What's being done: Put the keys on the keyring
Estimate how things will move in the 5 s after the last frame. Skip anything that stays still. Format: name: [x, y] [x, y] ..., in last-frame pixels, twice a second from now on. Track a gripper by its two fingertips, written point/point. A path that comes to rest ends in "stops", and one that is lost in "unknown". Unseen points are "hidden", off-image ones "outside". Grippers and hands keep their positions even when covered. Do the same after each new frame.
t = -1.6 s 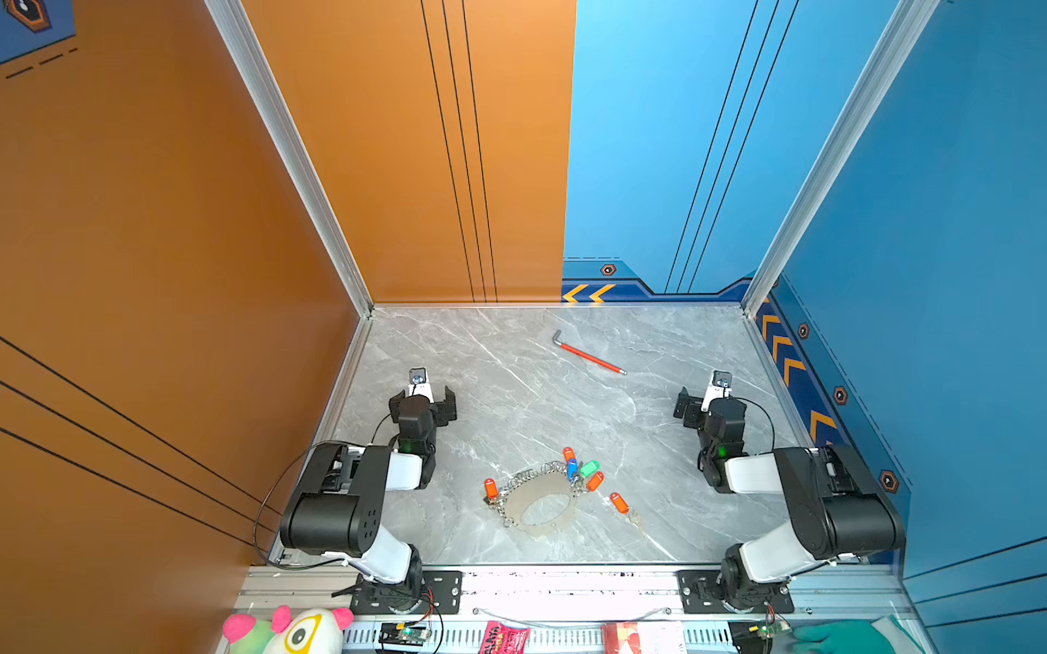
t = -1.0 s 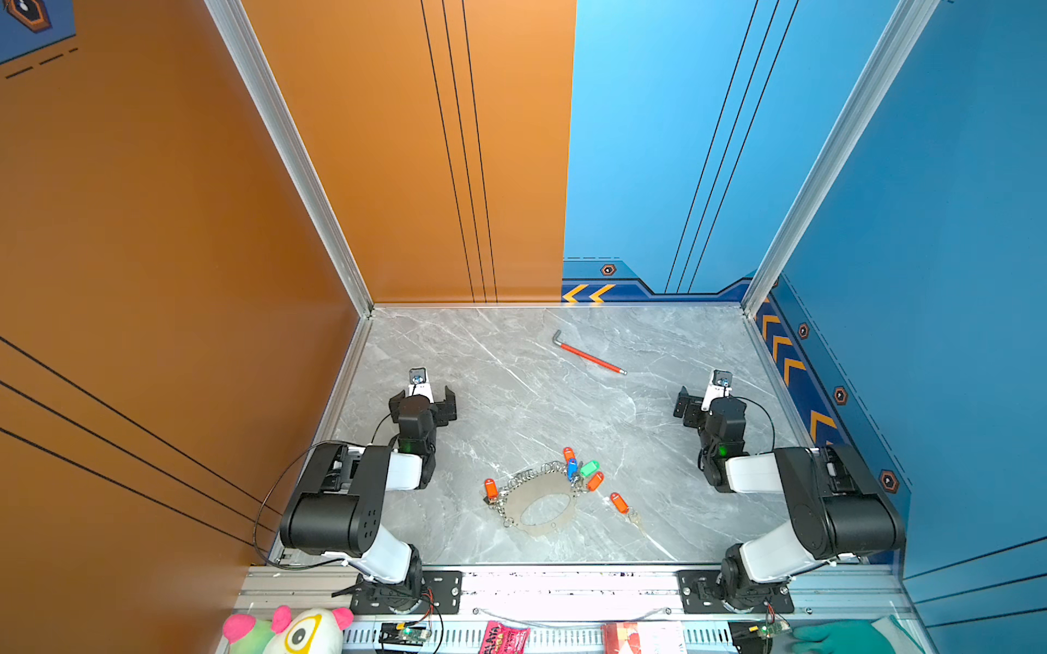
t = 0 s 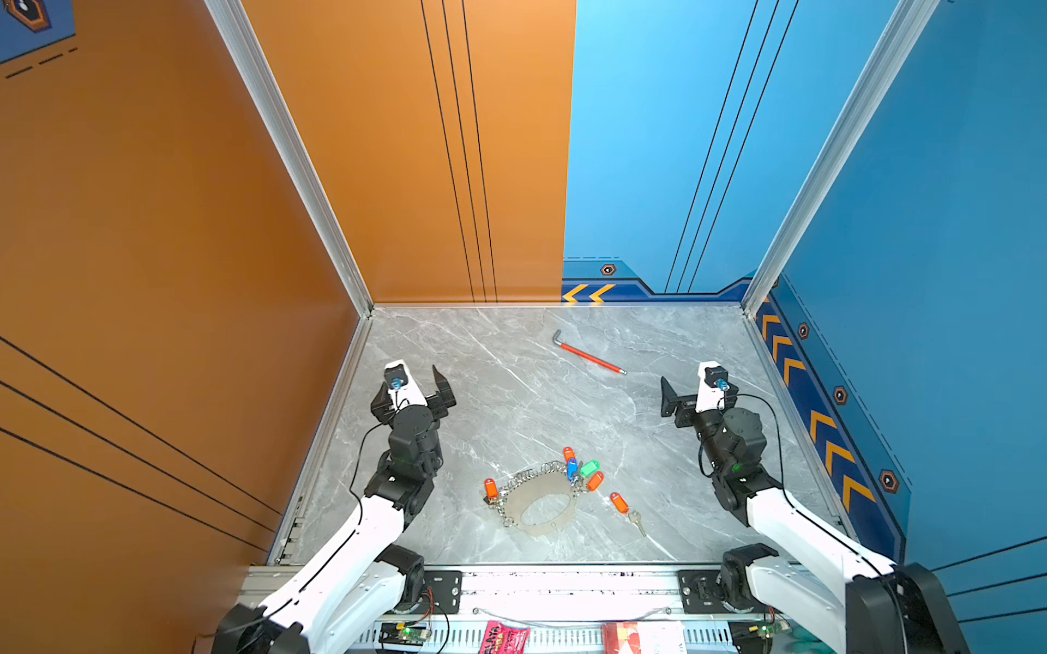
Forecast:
robot's left gripper: [387, 384]/[432, 369] [385, 431]/[419, 406] [404, 438]/[436, 413] [391, 449]/[425, 422] [396, 443]/[433, 421] stops
robot's right gripper: [663, 379]/[706, 374] [668, 375]/[698, 382] [577, 419]/[611, 410] [551, 471]/[581, 452] [537, 467]/[555, 456] [528, 471]/[540, 464] [527, 476]/[537, 470] [534, 474]/[541, 470] [536, 471]/[544, 466] [539, 460]/[550, 454] [532, 470]/[546, 462]

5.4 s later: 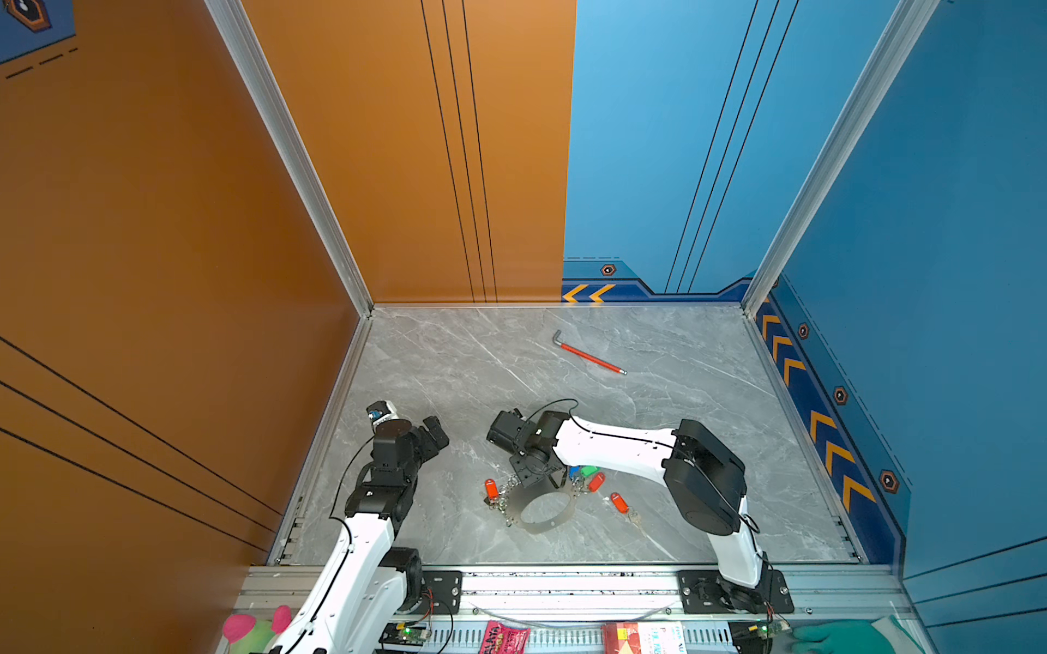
robot's right gripper: [529, 471]/[543, 463] [530, 473]/[540, 466] [534, 467]/[542, 463] [538, 466]/[547, 460] [545, 466]/[551, 462] [545, 467]/[555, 461] [558, 457]/[567, 453] [563, 460]/[570, 458] [564, 462]/[570, 460] stops

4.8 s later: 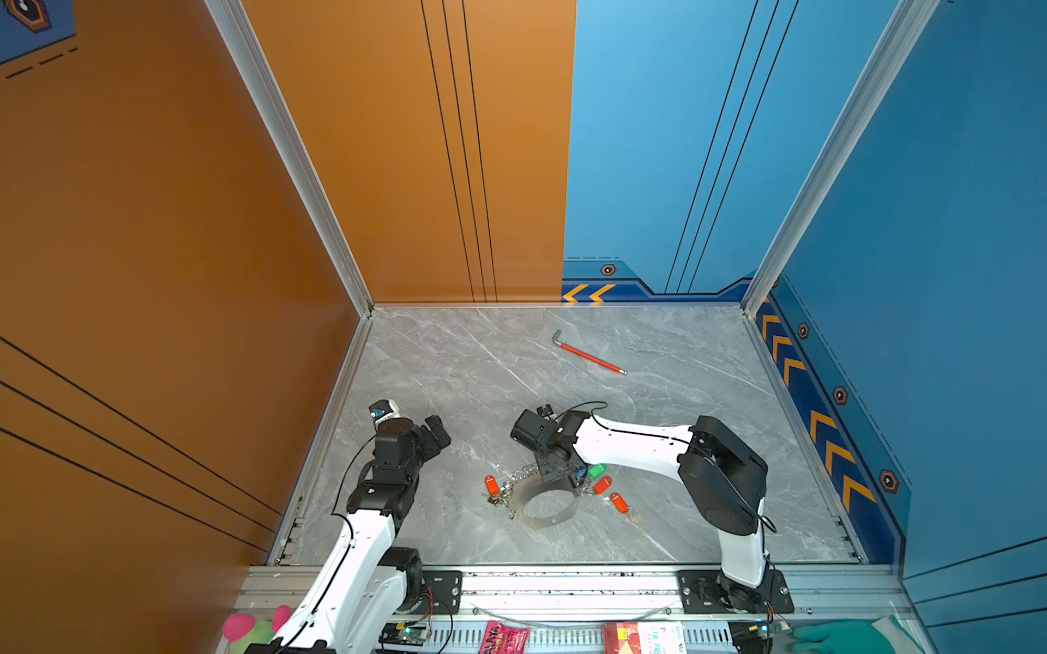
large metal keyring with tagged keys: [545, 492] [545, 491] [546, 486] [556, 439] [559, 431] [554, 450] [549, 464] [548, 468] [559, 468] stops
robot's left gripper: [403, 439]/[438, 419] [403, 439]/[438, 419] [413, 437]/[450, 420] [474, 401]/[510, 405] [483, 387]/[519, 396] [510, 404]/[539, 427] [515, 421]/[537, 442] [521, 423]/[539, 439] [548, 446]/[562, 466] [536, 436]/[547, 448] [548, 441]/[554, 450]
robot's right gripper: [559, 465]/[563, 464] [559, 463]/[561, 462] [560, 456]/[560, 455] [566, 406]/[566, 406] [566, 408]/[567, 408] [568, 417]/[569, 417] [564, 441]/[565, 440] [563, 441]/[563, 440] [564, 433]/[564, 432] [558, 439]/[558, 438] [558, 441]/[558, 441]

